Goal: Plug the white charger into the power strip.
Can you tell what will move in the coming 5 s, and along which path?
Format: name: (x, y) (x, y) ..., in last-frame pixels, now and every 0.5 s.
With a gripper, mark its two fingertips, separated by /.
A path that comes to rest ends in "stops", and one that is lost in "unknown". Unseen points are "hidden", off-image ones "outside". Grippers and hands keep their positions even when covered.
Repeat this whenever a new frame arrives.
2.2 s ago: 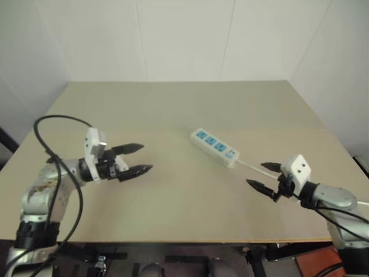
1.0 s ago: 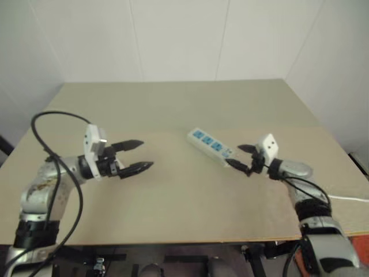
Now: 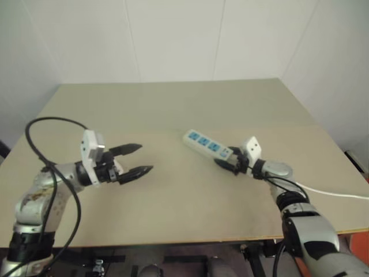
white power strip with blue sockets: (208, 147) (203, 162) (199, 179) (199, 179) (200, 180) (200, 180) (197, 180) (192, 179) (191, 180) (189, 182) (188, 183)
left gripper: (142, 145)/(153, 167) (145, 146)/(155, 167) (147, 147)/(157, 168) (147, 148)/(156, 168) (147, 148)/(156, 170) (143, 145)/(153, 166) (126, 128)/(132, 151) (117, 103)/(121, 126) (120, 96)/(136, 112) (117, 118)/(123, 137) (125, 136)/(106, 160)
right gripper: (226, 147)/(214, 159) (222, 159)/(212, 177) (217, 172)/(210, 194) (214, 171)/(209, 193) (214, 171)/(209, 192) (215, 172)/(210, 191) (212, 172)/(207, 191) (206, 171)/(202, 190) (206, 172)/(201, 191) (204, 174)/(200, 193) (202, 174)/(199, 193)

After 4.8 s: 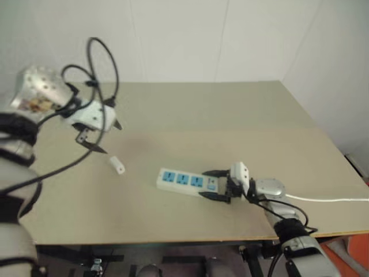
white charger: (117, 165) (119, 164) (119, 164) (120, 164) (120, 164) hidden (147, 160) (165, 145) (178, 140) (184, 161) (189, 178)
left gripper: (122, 129)/(108, 153) (128, 147)/(102, 170) (130, 155)/(100, 176) (133, 156)/(103, 174) (134, 157)/(107, 175) (126, 162)/(116, 169) (150, 156)/(148, 167) (167, 140)/(168, 148) (178, 132)/(182, 140) (185, 153)/(188, 162) (190, 170)/(193, 180)
right gripper: (202, 174)/(198, 193) (204, 174)/(199, 194) (204, 175)/(199, 196) (206, 177)/(201, 197) (206, 177)/(201, 197) (208, 177)/(203, 197) (209, 177)/(204, 197) (206, 177)/(201, 197) (202, 177)/(199, 197) (200, 177)/(198, 198) (198, 177)/(196, 198)

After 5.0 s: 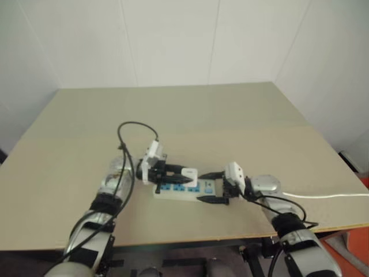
white charger: (189, 178) (191, 179) (192, 181) (193, 182) (194, 185) (193, 186) (193, 187) (192, 188) (192, 188) (197, 190) (201, 190)
left gripper: (190, 170)/(193, 180) (191, 171)/(195, 182) (193, 173)/(197, 184) (194, 174)/(197, 185) (195, 178)/(197, 189) (195, 178)/(197, 189) (194, 180)/(196, 191) (188, 179)/(189, 193) (174, 175)/(171, 198) (152, 160)/(152, 187) (136, 155)/(137, 185)
right gripper: (198, 177)/(196, 198) (198, 177)/(196, 198) (198, 177)/(196, 197) (198, 177)/(195, 197) (197, 177)/(195, 197) (197, 178)/(195, 199) (196, 179)/(195, 200) (196, 179)/(194, 200) (196, 179)/(194, 200) (200, 180)/(199, 205) (229, 167)/(233, 194)

